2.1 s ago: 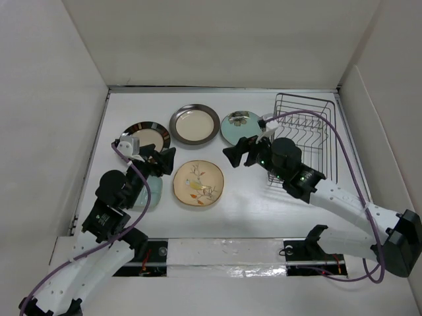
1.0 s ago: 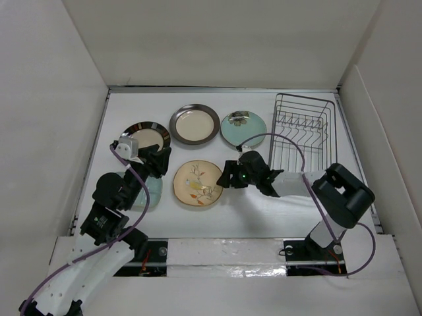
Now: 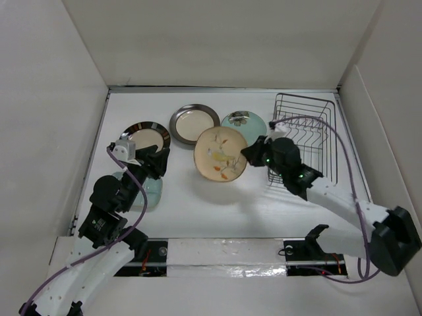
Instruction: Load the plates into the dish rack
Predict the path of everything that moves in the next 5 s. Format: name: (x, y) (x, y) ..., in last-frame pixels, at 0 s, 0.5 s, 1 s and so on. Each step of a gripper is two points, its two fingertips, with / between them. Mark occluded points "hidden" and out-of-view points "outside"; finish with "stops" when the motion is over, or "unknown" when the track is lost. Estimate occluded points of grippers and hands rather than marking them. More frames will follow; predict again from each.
tan plate with bird pattern: (221, 154) (318, 108) (338, 103) hidden hidden hidden (324, 123) stops
robot's right gripper: (243, 149)/(243, 149) (344, 112)/(344, 112) (356, 110)/(356, 110) (347, 115)/(347, 115) (333, 120)/(333, 120) (331, 122)/(332, 122) (325, 101)/(344, 108) (249, 101)/(249, 101) (163, 159)/(174, 157) (162, 148)/(171, 152) (160, 149)/(163, 151)

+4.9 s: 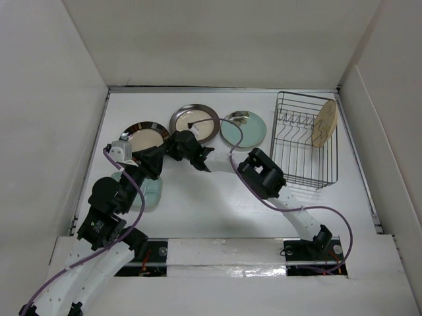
cream plate with dark striped rim: (144, 141) (144, 140) (154, 134) hidden hidden hidden hidden (318, 121) stops
robot's right gripper: (160, 147)/(165, 151) (161, 150)/(161, 150) (176, 135)/(176, 135) (281, 102)/(281, 102) (330, 100)/(330, 100) (334, 103)/(334, 103) (332, 109)/(332, 109) (325, 121)/(325, 121) (316, 110)/(338, 119) (237, 117)/(240, 118) (209, 135)/(219, 145)

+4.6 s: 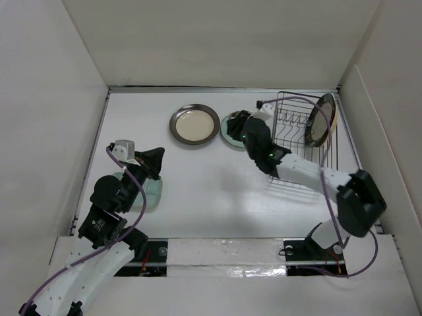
cream plate with grey metallic rim: (194, 124) (194, 124) (194, 124) (197, 119) (241, 88) (315, 97) (310, 115) (305, 117) stops
robot's left gripper: (162, 147)/(164, 148) (159, 147)/(166, 148) (159, 147)/(166, 148) (159, 147)/(166, 148) (158, 147)/(164, 149) (159, 148)/(165, 149) (159, 148)/(165, 149) (160, 148)/(167, 149) (160, 146)/(164, 146) (187, 136)/(189, 136) (216, 139)/(229, 134)
robot's right gripper: (229, 120)/(236, 122) (208, 134)/(217, 145) (203, 133)/(205, 138) (204, 135)/(204, 135) (259, 91)/(259, 91) (331, 103)/(331, 103) (323, 111)/(323, 111) (315, 119)/(315, 119) (303, 113)/(322, 123) (301, 113)/(301, 113) (260, 139)/(261, 139)

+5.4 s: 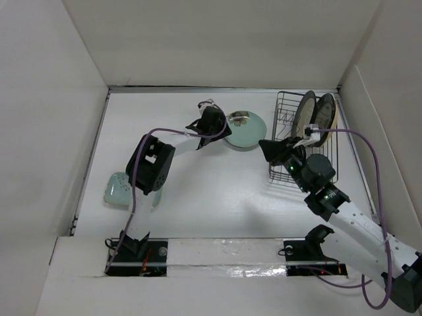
round teal plate with flower: (243, 129) (243, 129) (245, 129) (223, 128) (222, 125) (224, 128) (225, 135) (225, 141) (236, 133) (260, 110) hidden
robot's left gripper: (219, 134)/(230, 130) (221, 132)/(228, 129) (224, 132)/(226, 131) (203, 126)/(204, 126) (197, 122)/(198, 121) (197, 122)/(198, 122) (198, 127)/(200, 127) (204, 132)/(205, 132) (181, 119)/(195, 121) (167, 140)/(177, 142) (166, 143)/(169, 144)
robot's right gripper: (259, 140)/(261, 140) (259, 140)/(261, 140) (259, 140)/(261, 140) (248, 144)/(263, 144) (249, 141)/(265, 143) (245, 142)/(258, 141) (260, 134)/(273, 132) (238, 147)/(243, 143) (240, 141)/(241, 140) (289, 100)/(292, 100) (307, 106)/(309, 106)

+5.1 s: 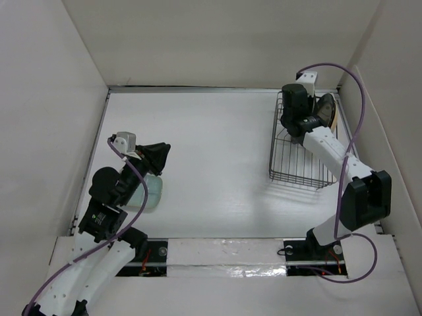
pale green rectangular plate: (133, 190) (133, 190) (133, 190) (133, 190) (133, 190) (133, 190) (133, 190) (133, 192) (139, 191) (175, 168) (251, 127)
robot's left gripper: (165, 143)/(170, 144) (166, 143)/(171, 144) (167, 143)/(172, 144) (167, 143)/(173, 143) (163, 141)/(165, 141) (145, 139)/(149, 139) (145, 139)/(153, 139) (145, 139)/(152, 139) (144, 139)/(152, 139) (143, 139)/(151, 139) (148, 140)/(159, 141)
robot's right gripper: (307, 106)/(310, 106) (307, 111)/(310, 111) (302, 120)/(304, 121) (295, 111)/(310, 117) (271, 106)/(271, 106) (166, 161)/(177, 154) (149, 181)/(158, 173) (149, 186)/(153, 182) (156, 190)/(156, 190) (187, 147)/(187, 147) (284, 93)/(284, 93)

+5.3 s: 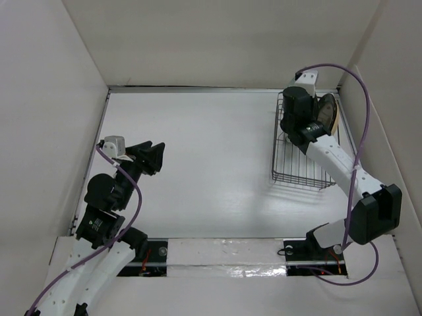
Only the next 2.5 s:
pale green rectangular plate: (295, 102) (297, 107) (298, 108) (293, 114) (289, 119) (290, 120)
robot's left gripper: (151, 141)/(163, 142) (154, 142)/(165, 144) (154, 142)/(166, 144) (155, 142)/(166, 144) (157, 141)/(169, 143) (158, 141)/(174, 142)
robot's right gripper: (309, 103)/(309, 103) (306, 109)/(306, 109) (306, 111)/(306, 111) (300, 118)/(300, 118) (286, 128)/(300, 129) (268, 109)/(292, 113)

